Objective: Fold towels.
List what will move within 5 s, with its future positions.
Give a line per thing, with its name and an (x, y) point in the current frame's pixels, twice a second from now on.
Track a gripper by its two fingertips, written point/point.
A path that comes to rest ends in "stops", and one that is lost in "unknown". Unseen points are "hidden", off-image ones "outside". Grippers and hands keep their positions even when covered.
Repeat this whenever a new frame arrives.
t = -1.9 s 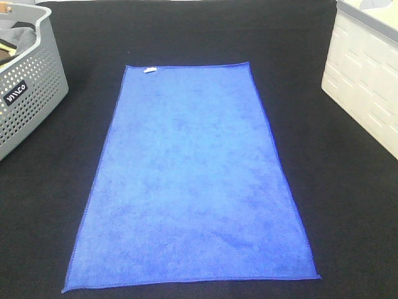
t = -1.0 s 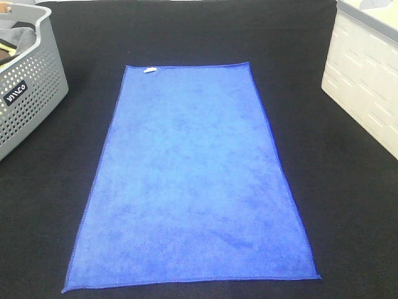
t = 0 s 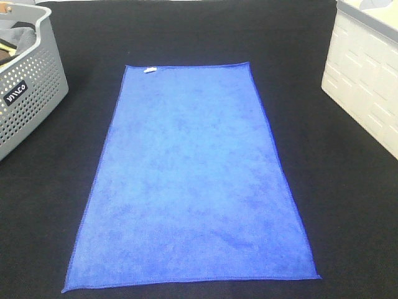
left gripper: outside outside outside outside outside outside (64, 209)/(22, 235) (74, 219)/(34, 243) (89, 227)/(52, 249) (105, 232)/(92, 241) (98, 249)/(95, 252)
right gripper: outside outside outside outside outside outside (315, 215)/(370, 232) (299, 219)/(351, 240) (280, 228)/(325, 248) (273, 232)/(289, 240) (280, 248)/(284, 251)

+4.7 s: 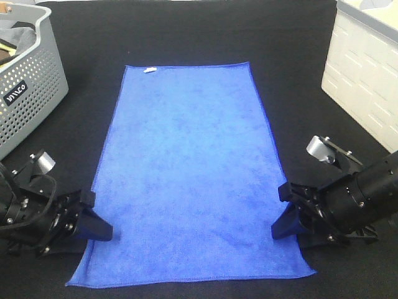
blue towel: (190, 181) (188, 188) (186, 195) (185, 201) (184, 180) (184, 146) (185, 130) (185, 115) (185, 117) stops
left gripper: (111, 233)/(108, 237) (91, 257)/(88, 259) (71, 280)/(68, 281) (55, 297)/(53, 298) (71, 233)/(68, 237) (98, 132)/(95, 135) (114, 92)/(111, 95) (117, 69)/(114, 72) (120, 80)/(110, 85) (123, 96)/(101, 104) (123, 112)/(92, 122)
right gripper: (272, 232)/(276, 236) (284, 255)/(288, 259) (296, 279)/(300, 281) (306, 293)/(310, 296) (287, 224)/(290, 229) (256, 128)/(260, 131) (251, 94)/(254, 96) (251, 76)/(253, 78) (247, 83)/(258, 87) (244, 89)/(267, 97) (244, 99)/(276, 110)

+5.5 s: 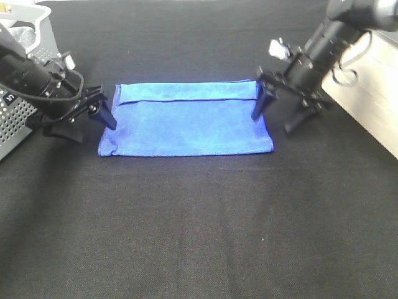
blue towel: (186, 120) (186, 120) (186, 120) (187, 121) (182, 134) (178, 163) (178, 149) (178, 134) stops
left gripper: (115, 128)/(81, 140) (124, 133)/(91, 146) (132, 135)/(101, 146) (123, 147)/(120, 149) (106, 161)/(103, 163) (86, 195)/(83, 198) (94, 160)/(91, 163) (102, 124)/(99, 128) (115, 122)/(80, 132) (119, 129)/(80, 142) (113, 135)/(100, 140)
right gripper: (254, 118)/(287, 131) (252, 126)/(285, 137) (246, 130)/(273, 141) (255, 140)/(258, 142) (262, 145)/(265, 148) (276, 179)/(280, 182) (268, 151)/(272, 153) (260, 122)/(264, 125) (247, 123)/(280, 134) (244, 126)/(283, 139) (244, 127)/(283, 140)

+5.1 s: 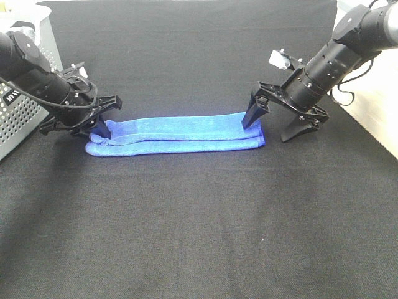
blue towel: (177, 135) (159, 131) (154, 128) (179, 131) (185, 133) (185, 133) (185, 134) stops
left gripper: (110, 136)/(106, 138) (97, 109)/(93, 111) (112, 91)/(108, 94) (196, 93)/(182, 101) (223, 75)/(189, 94) (162, 43)/(128, 58) (144, 49)/(109, 61) (131, 42)/(94, 50) (119, 34)/(79, 39) (112, 30)/(72, 34) outside
right gripper: (244, 127)/(283, 140) (243, 130)/(282, 146) (242, 129)/(281, 148) (244, 116)/(284, 136) (230, 96)/(269, 118) (177, 81)/(214, 107) (165, 106)/(200, 128) (192, 100)/(230, 119) (218, 94)/(260, 110) (269, 93)/(315, 111) (336, 97)/(389, 121)

